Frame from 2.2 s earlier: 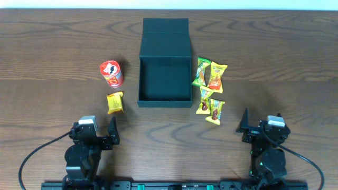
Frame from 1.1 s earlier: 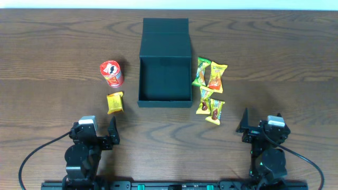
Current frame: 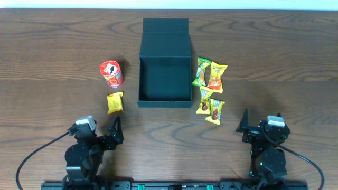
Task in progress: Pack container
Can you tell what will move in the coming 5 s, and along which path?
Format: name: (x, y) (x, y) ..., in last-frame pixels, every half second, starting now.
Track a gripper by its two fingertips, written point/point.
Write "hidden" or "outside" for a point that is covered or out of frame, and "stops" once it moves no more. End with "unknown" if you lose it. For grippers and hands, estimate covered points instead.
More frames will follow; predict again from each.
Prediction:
red Pringles can: (112, 73) (112, 73) (112, 73) (112, 73) (112, 73) (112, 73) (112, 73) (113, 73) (116, 63) (135, 46) (157, 53)
robot's left gripper: (97, 121)/(119, 117) (97, 111)/(117, 108) (92, 93)/(116, 88) (93, 69)/(117, 66) (102, 72)/(125, 72) (101, 73)/(125, 73) (104, 75)/(124, 76) (106, 74)/(122, 75) (107, 68)/(123, 68) (128, 43)/(142, 42) (159, 55)/(171, 51)

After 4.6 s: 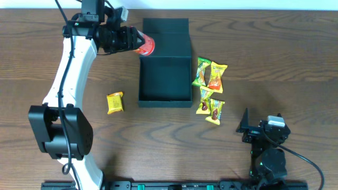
red Pringles can: (140, 43) (161, 56) (166, 69) (164, 77) (169, 82) (175, 85) stops
robot's left gripper: (131, 44)/(145, 42) (160, 59)/(171, 54) (158, 69)/(169, 61) (157, 82)/(168, 72) (157, 84)/(172, 70) (156, 83)/(172, 69) (154, 59)/(174, 52) (172, 59)/(195, 70) (165, 63)/(185, 80) (178, 67)/(194, 86) (173, 66)/(187, 84)

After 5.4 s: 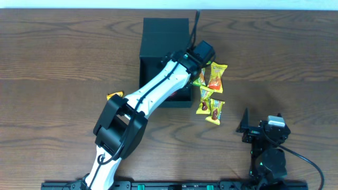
red Pringles can: (171, 84) (151, 85) (148, 85) (147, 85) (146, 85) (147, 85) (147, 85) (147, 85) (147, 86) (149, 86) (152, 86)
robot's left gripper: (161, 64)/(178, 80) (136, 58)/(157, 70) (135, 66)/(155, 82) (146, 70)/(160, 89) (146, 73)/(159, 92) (147, 71)/(162, 90) (147, 66)/(162, 84) (146, 70)/(160, 88) (146, 78)/(156, 92) (150, 75)/(161, 88) (153, 69)/(170, 82)

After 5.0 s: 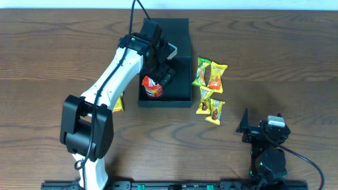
red Pringles can: (152, 86) (151, 86) (151, 85) (155, 85) (167, 81) (174, 77) (173, 80) (171, 82) (167, 83) (165, 86) (164, 89)
robot's left gripper: (153, 69)/(170, 82) (144, 71)/(160, 86) (145, 75)/(159, 89) (148, 80)/(159, 90) (164, 72)/(175, 79) (164, 75)/(176, 77) (164, 78)/(176, 79) (163, 79)/(176, 77) (156, 85)/(172, 83) (151, 86)/(171, 86) (147, 76)/(168, 78)

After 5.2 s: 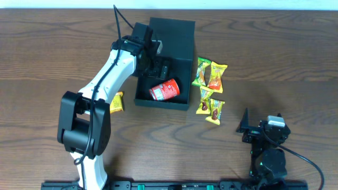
robot's left gripper: (148, 71)/(169, 74) (171, 74)/(172, 75) (161, 53)/(161, 53) (117, 45)/(117, 45) (113, 47)/(114, 47) (120, 49)/(120, 49) (121, 69)/(122, 68) (127, 80)/(127, 80) (130, 87)/(131, 87) (137, 89)/(137, 89) (137, 92)/(137, 92)
robot's right gripper: (247, 109)/(277, 113) (247, 109)/(277, 113) (247, 109)/(277, 113) (245, 108)/(275, 112) (238, 105)/(252, 100) (257, 97)/(257, 97) (231, 42)/(231, 42) (203, 59)/(203, 59) (193, 65)/(193, 65) (192, 65)/(192, 65) (195, 70)/(195, 70)

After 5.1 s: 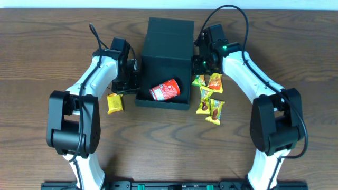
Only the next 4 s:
red Pringles can: (165, 90) (169, 89) (169, 89) (169, 89) (169, 89) (166, 90) (159, 92) (156, 93) (156, 93)
robot's left gripper: (137, 92)/(137, 92) (142, 94)/(142, 94) (139, 92)/(140, 92) (130, 78)/(130, 78) (130, 75)/(130, 75) (130, 73)/(131, 73) (130, 73)/(131, 73) (130, 73)/(131, 73) (117, 77)/(117, 77)
robot's right gripper: (194, 68)/(194, 68) (194, 65)/(194, 65) (196, 57)/(196, 57) (181, 70)/(181, 70) (183, 79)/(183, 79) (178, 88)/(178, 88) (173, 97)/(173, 97) (176, 96)/(176, 96) (191, 51)/(191, 51)

